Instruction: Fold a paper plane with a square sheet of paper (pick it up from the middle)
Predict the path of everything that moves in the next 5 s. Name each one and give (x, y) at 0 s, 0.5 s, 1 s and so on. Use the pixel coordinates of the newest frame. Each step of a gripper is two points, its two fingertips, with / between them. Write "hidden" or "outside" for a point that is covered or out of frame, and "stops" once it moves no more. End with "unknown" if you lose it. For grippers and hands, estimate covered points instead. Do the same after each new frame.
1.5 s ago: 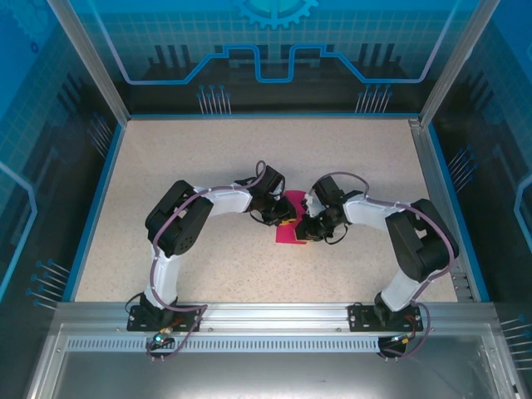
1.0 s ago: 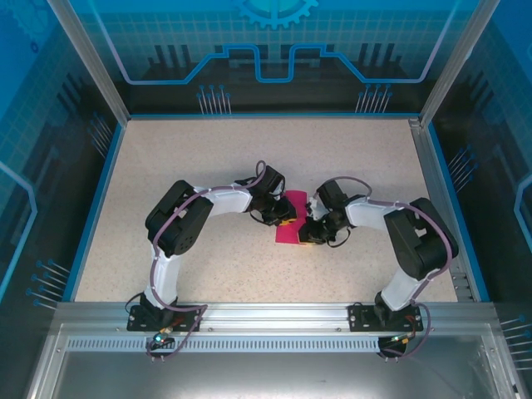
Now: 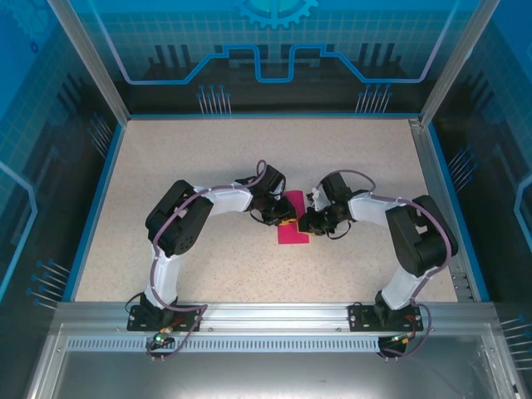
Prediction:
robot's left gripper: (290, 222)/(294, 220) (290, 222)/(295, 219) (294, 219)/(300, 216) (289, 220)/(295, 217) (285, 218)/(291, 215) (283, 217)/(289, 214) (281, 215)/(288, 212) (280, 214)/(288, 210) (289, 206)/(296, 202) (284, 214)/(290, 211) (279, 213)/(285, 210)

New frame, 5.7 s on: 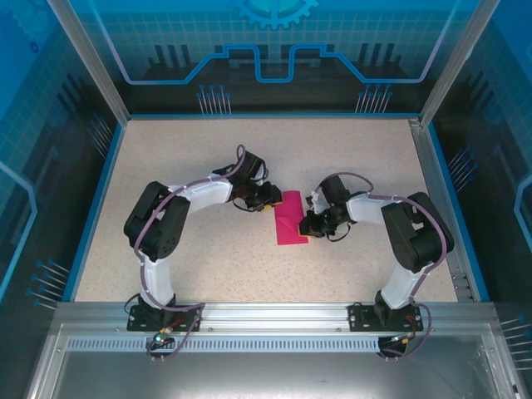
robot's left gripper: (273, 205)/(280, 202) (284, 211)/(291, 208) (285, 219)/(291, 216) stops
robot's right gripper: (300, 234)/(301, 234) (300, 234)/(301, 235) (300, 234)/(301, 234) (299, 230)/(302, 231) (294, 232)/(296, 233) (297, 236)/(300, 237) (302, 240)/(305, 241) (307, 241)/(311, 242) (302, 225)/(308, 226) (299, 222)/(305, 224) (301, 218)/(307, 220)

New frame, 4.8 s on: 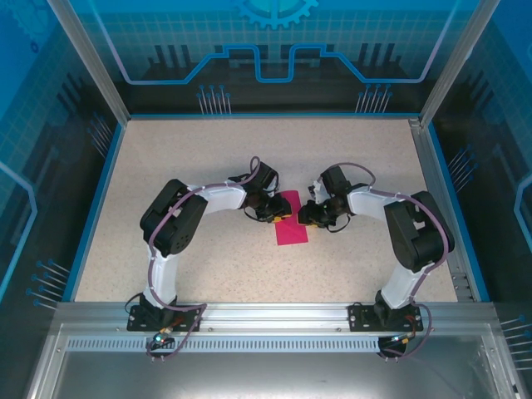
pink folded paper: (288, 218) (288, 218) (287, 218) (287, 218) (287, 218) (302, 204) (321, 187) (323, 203) (290, 219) stops
robot's left gripper: (283, 218)/(289, 215) (282, 218)/(289, 215) (282, 217)/(289, 214) (282, 213)/(289, 210) (281, 212)/(288, 208) (278, 210)/(286, 206) (258, 202)/(266, 197) (229, 202)/(239, 195) (219, 205)/(230, 196) (248, 208)/(258, 201) (271, 207)/(281, 202)
robot's right gripper: (299, 222)/(305, 224) (301, 222)/(307, 223) (296, 222)/(301, 223) (296, 223)/(302, 225) (298, 224)/(301, 226) (304, 222)/(304, 222) (327, 198)/(329, 198) (322, 219)/(323, 218) (271, 225)/(281, 222) (299, 219)/(304, 221) (298, 232)/(302, 233)

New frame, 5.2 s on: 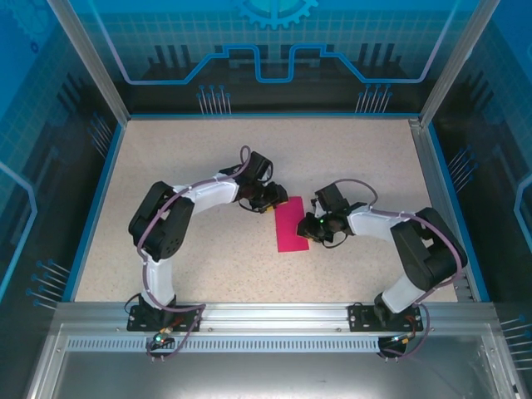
robot's left gripper: (275, 207)/(285, 202) (276, 213)/(285, 209) (278, 212)/(288, 207) (281, 213)/(290, 209) (280, 217)/(289, 213) stops
robot's right gripper: (299, 233)/(303, 235) (309, 223)/(315, 226) (306, 227)/(312, 229) (303, 231)/(310, 234) (303, 234)/(309, 237) (303, 234)/(309, 237) (297, 234)/(303, 236) (292, 221)/(299, 224) (297, 222)/(304, 225) stops

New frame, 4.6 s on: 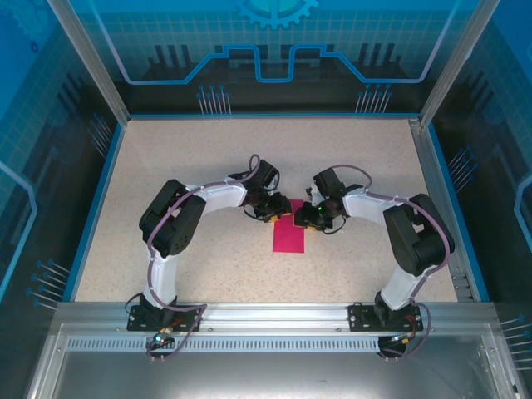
robot's left gripper: (279, 218)/(289, 214) (279, 218)/(289, 214) (279, 219)/(288, 215) (278, 218)/(287, 214) (272, 220)/(285, 219) (278, 236)/(292, 241) (288, 248)/(302, 261) (281, 240)/(295, 253) (282, 237)/(289, 244) (285, 239)/(286, 239) (283, 235)/(283, 235)
robot's right gripper: (296, 224)/(304, 226) (298, 225)/(305, 227) (291, 224)/(298, 226) (296, 222)/(300, 224) (295, 221)/(300, 223) (294, 219)/(298, 221) (295, 219)/(296, 220) (294, 220)/(296, 220) (295, 220)/(296, 221) (296, 220)/(298, 221) (305, 214)/(310, 217)

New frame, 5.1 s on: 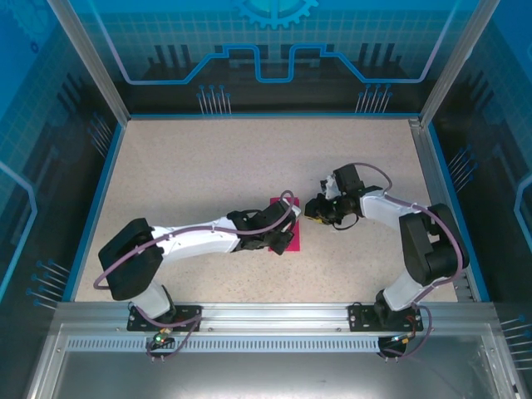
robot's left gripper: (284, 236)/(284, 236) (282, 235)/(287, 238) (274, 234)/(278, 236) (269, 234)/(278, 238) (278, 242)/(291, 255) (277, 237)/(287, 250) (282, 237)/(282, 237) stops
robot's right gripper: (304, 215)/(309, 217) (295, 215)/(301, 217) (293, 224)/(298, 226) (293, 223)/(295, 224) (292, 221)/(292, 221) (291, 221)/(292, 221) (293, 223)/(293, 224) (294, 220)/(298, 223) (294, 212)/(297, 213) stops

